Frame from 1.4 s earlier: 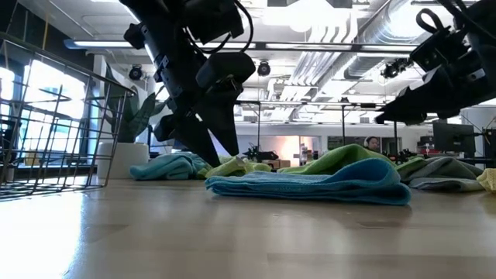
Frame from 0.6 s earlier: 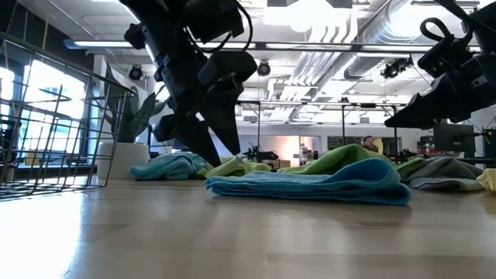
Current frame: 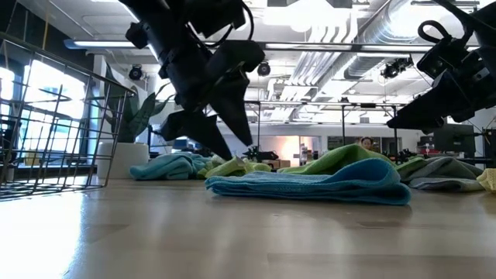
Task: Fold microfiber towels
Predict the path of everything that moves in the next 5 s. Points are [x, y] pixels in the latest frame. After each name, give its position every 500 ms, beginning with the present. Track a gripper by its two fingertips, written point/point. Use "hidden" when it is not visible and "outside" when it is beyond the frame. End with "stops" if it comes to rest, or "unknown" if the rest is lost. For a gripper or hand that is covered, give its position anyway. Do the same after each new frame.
folded blue towel: [310, 184] [313, 184] [316, 184] [321, 184] [332, 182] [343, 181] [279, 163] [171, 127] [182, 48] [66, 4] [14, 11]
robot's left gripper: [233, 158]/[251, 145] [220, 164]/[241, 153] [219, 185]/[253, 168] [254, 189]/[287, 162] [262, 188]/[270, 181] [270, 165]/[270, 164] [230, 116]/[230, 116] [180, 61]/[180, 61] outside outside outside

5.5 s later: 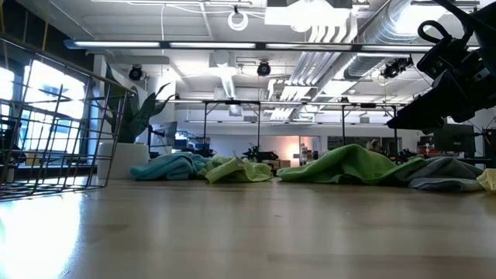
folded blue towel: hidden hidden hidden [14, 105] [48, 177] stops
light green towel: [237, 170] [237, 170] [237, 170] [237, 170] [237, 170] [237, 170] [237, 170] [237, 170] [237, 171] [240, 171] [250, 160]
robot's left gripper: outside outside outside outside [39, 79]/[10, 79] [160, 20]/[157, 19] [235, 99]/[237, 104] [235, 152]/[241, 165] [223, 167]/[231, 177] [230, 182]/[231, 183] [253, 148]/[253, 148]

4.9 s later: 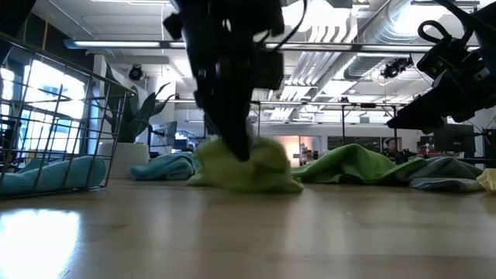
light green towel: [245, 167] [271, 136] [280, 125] [285, 124] [289, 122] [295, 122] stops
robot's left gripper: [245, 162]/[246, 162] [270, 76]/[269, 76] [292, 9]/[292, 9] [291, 28]/[291, 28] [300, 25]/[300, 24] [302, 24]/[302, 24] [300, 31]/[300, 31] [300, 30]/[301, 29] [301, 28]/[301, 27] [301, 24]/[301, 23] [278, 36]/[278, 36]
robot's right gripper: [397, 116]/[388, 125] [397, 116]/[388, 125] [393, 106]/[385, 117] [379, 80]/[375, 97] [386, 21]/[373, 39] [336, 25]/[331, 37] [306, 18]/[305, 29] [311, 55]/[317, 57] [322, 91]/[327, 92] [335, 144]/[339, 142] [348, 155]/[348, 155]

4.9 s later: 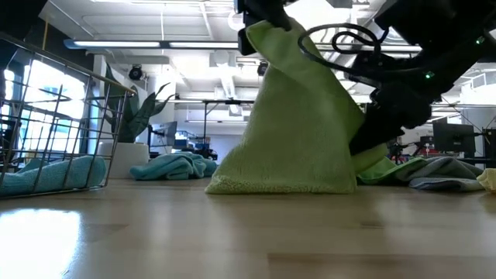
light green towel: [297, 126] [297, 114] [302, 109] [308, 110] [300, 107] [292, 114] [283, 120] [277, 130] [277, 147] [280, 162] [285, 175]
robot's left gripper: [287, 32]/[287, 32] [236, 58]/[236, 55] [204, 76]/[204, 75] [224, 74]/[224, 74] [216, 43]/[216, 43] [213, 39]/[213, 39] [181, 63]/[181, 63] [142, 57]/[142, 57] [143, 63]/[143, 63] [145, 138]/[145, 138] [168, 151]/[168, 151]
robot's right gripper: [345, 155]/[345, 155] [358, 106]/[358, 106] [355, 51]/[355, 51] [354, 50]/[354, 50] [339, 29]/[339, 29] [320, 46]/[320, 46] [360, 87]/[360, 87] [443, 113]/[443, 113] [442, 136]/[442, 136] [405, 176]/[405, 176] [380, 179]/[376, 180]

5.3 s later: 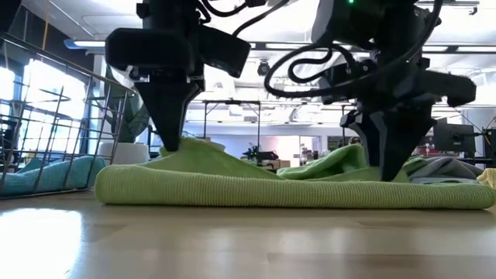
light green towel: [288, 183] [285, 185] [281, 186] [283, 186] [291, 188] [297, 187] [296, 184] [300, 185] [303, 187] stops
robot's left gripper: [176, 151]/[176, 151] [165, 162]/[165, 162] [162, 166]/[162, 166] [162, 166]/[162, 166] [162, 166]/[162, 166] [166, 165]/[166, 165] [178, 163]/[178, 163] [187, 159]/[186, 161] [194, 153]/[193, 159] [220, 149]/[218, 153] [223, 147]/[221, 151]
robot's right gripper: [384, 182]/[374, 181] [381, 182]/[371, 180] [368, 179]/[357, 178] [371, 191]/[361, 193] [382, 194]/[381, 194] [387, 185]/[387, 185] [373, 189]/[373, 189] [377, 190]/[370, 189] [374, 159]/[369, 160] [391, 144]/[378, 147] [394, 142]/[381, 145]

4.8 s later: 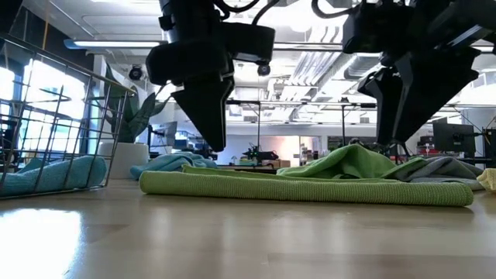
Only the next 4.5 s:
robot's left gripper: [223, 147]/[222, 151] [218, 149]/[216, 152] [233, 148]/[232, 150] [211, 178]/[210, 183] [211, 190]/[211, 193] [224, 187]/[224, 190] [217, 188]/[216, 191] [219, 187]/[218, 190] [226, 185]/[226, 188] [227, 184]/[227, 188]
robot's right gripper: [396, 142]/[381, 145] [394, 142]/[380, 145] [394, 142]/[380, 145] [394, 142]/[380, 145] [394, 141]/[380, 145] [339, 100]/[341, 116] [399, 122]/[403, 132] [435, 182]/[444, 190] [409, 185]/[424, 199] [403, 189]/[409, 195]

